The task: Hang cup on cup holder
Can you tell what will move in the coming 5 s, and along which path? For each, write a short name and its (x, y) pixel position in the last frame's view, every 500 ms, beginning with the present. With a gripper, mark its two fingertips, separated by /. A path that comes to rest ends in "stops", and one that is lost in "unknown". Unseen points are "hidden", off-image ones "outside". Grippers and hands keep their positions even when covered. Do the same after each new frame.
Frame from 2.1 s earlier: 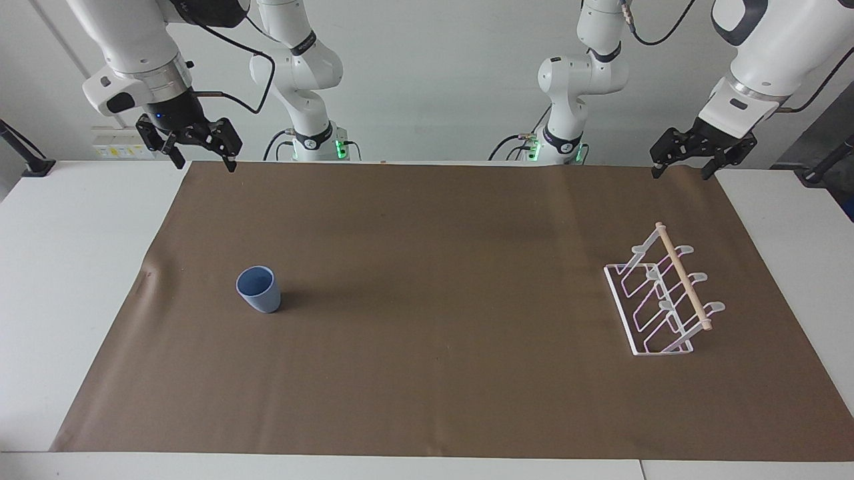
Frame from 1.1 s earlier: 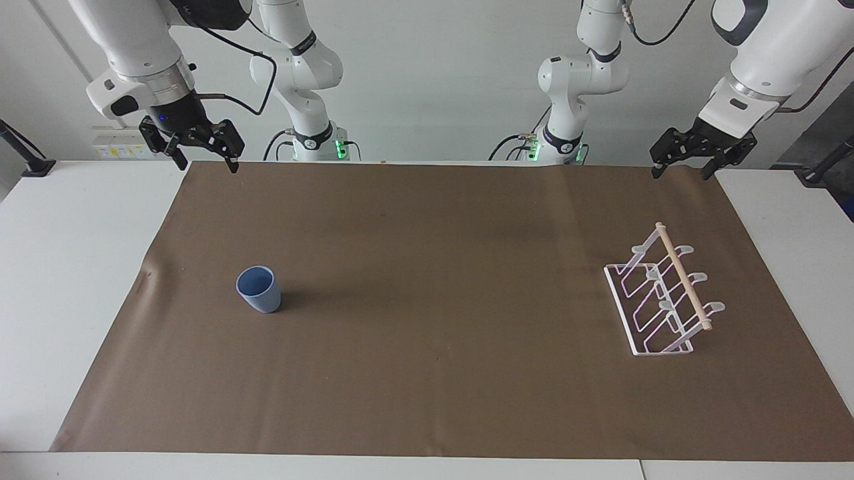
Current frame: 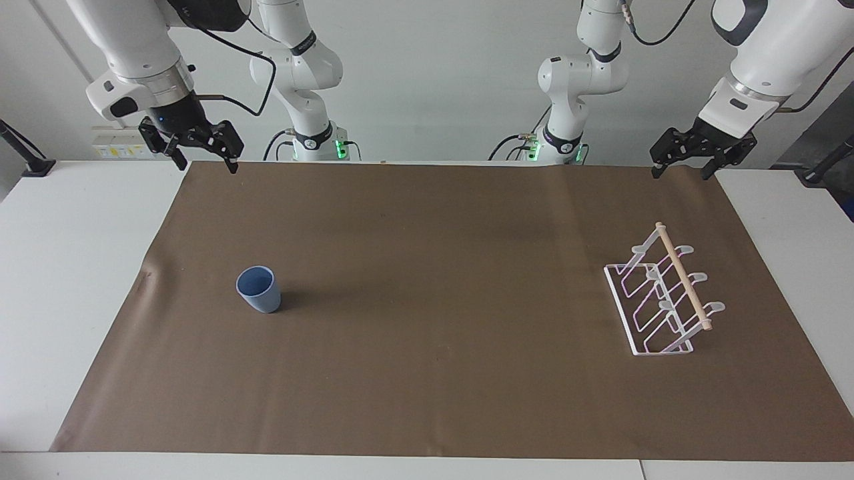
blue plastic cup: (260, 289) (260, 289) (260, 289) (260, 289) (260, 289) (260, 289) (260, 289) (261, 289) (269, 287) (300, 273) (345, 252)
robot's right gripper: (185, 167)/(233, 170) (185, 168)/(232, 171) (190, 210)/(236, 212) (207, 270)/(250, 272) (217, 280)/(259, 280) (220, 284)/(259, 284) (223, 289)/(259, 287) (237, 292)/(250, 291) (250, 289)/(251, 289) (280, 279)/(282, 279) (321, 262)/(323, 262)

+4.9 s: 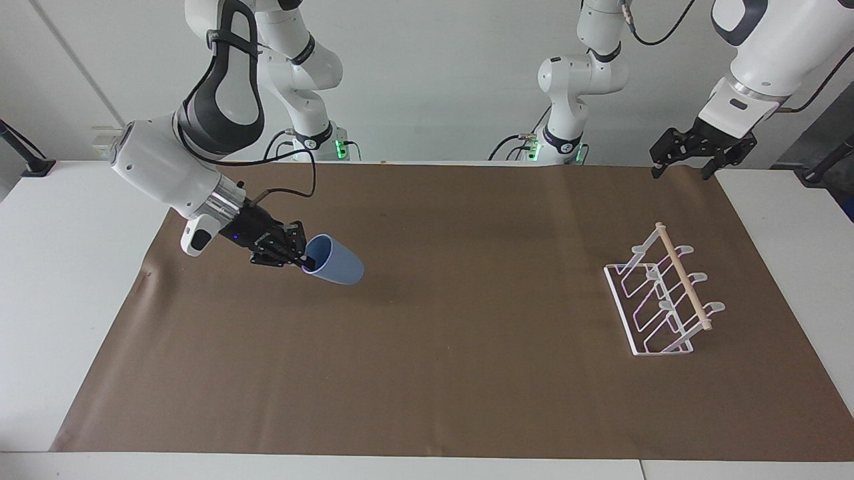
blue plastic cup: (332, 260) (381, 229) (438, 204) (465, 189) (490, 179) (502, 174) stops
robot's left gripper: (659, 175)/(705, 176) (659, 175)/(705, 176) (659, 175)/(705, 176) (659, 175)/(705, 176) (658, 175)/(703, 175) (626, 182)/(659, 172) (594, 183)/(606, 160) (583, 185)/(575, 153) (556, 182)/(541, 147) (542, 193)/(525, 156) (526, 192)/(510, 155)
robot's right gripper: (311, 268)/(313, 267) (353, 244)/(354, 243) (421, 217)/(422, 215) (445, 202)/(445, 200) (469, 193)/(470, 192) (480, 189)/(480, 188) stops

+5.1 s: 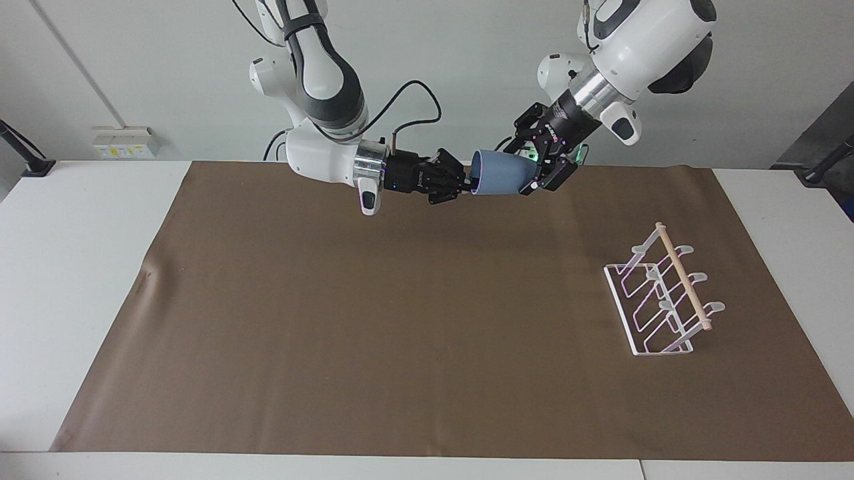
blue plastic cup: (504, 173) (504, 173) (503, 173) (503, 173) (507, 177) (510, 181) (539, 199) (589, 212) (626, 231) (661, 258) (686, 281)
robot's left gripper: (524, 192)/(509, 156) (523, 193)/(507, 157) (519, 191)/(506, 163) (519, 192)/(506, 163) (523, 195)/(509, 167) (526, 198)/(512, 170) (553, 214)/(542, 189) (605, 226)/(604, 204) (637, 244)/(642, 223) (669, 273)/(683, 250) (699, 294)/(707, 269)
robot's right gripper: (484, 187)/(484, 186) (483, 188)/(484, 186) (483, 188)/(483, 187) (482, 189)/(483, 187) (478, 197)/(482, 184) (466, 206)/(476, 177) (425, 230)/(444, 201) (365, 253)/(393, 228) (303, 263)/(342, 245) (252, 239)/(295, 235) (199, 202)/(247, 203)

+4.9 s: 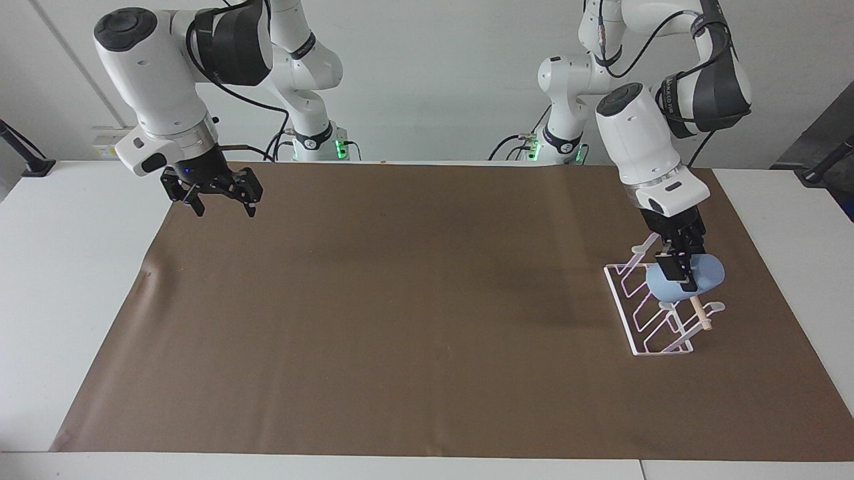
blue plastic cup: (685, 277) (690, 291) (686, 304) (676, 308) (670, 309) (666, 313) (653, 321) stops
robot's left gripper: (695, 289)/(705, 263) (702, 301)/(710, 276) (696, 317)/(706, 291) (686, 323)/(696, 297) (680, 322)/(690, 297) (681, 322)/(691, 294) (681, 319)/(692, 291) (676, 305)/(694, 272) (663, 274)/(689, 245) (659, 223)/(700, 206) (669, 199)/(717, 195)
robot's right gripper: (204, 213)/(251, 214) (185, 179)/(234, 181) (192, 176)/(239, 178) (197, 170)/(244, 172) stops

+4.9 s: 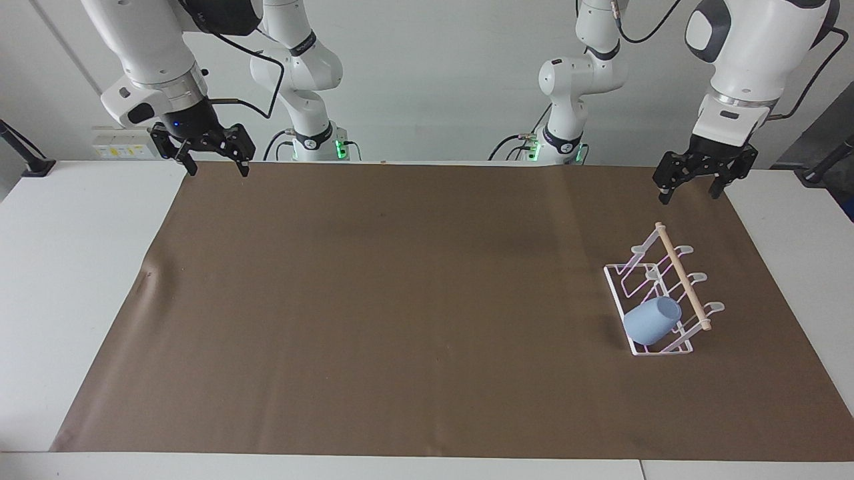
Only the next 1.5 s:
robot's left gripper: (667, 201)/(714, 195) (666, 194)/(715, 192) stops

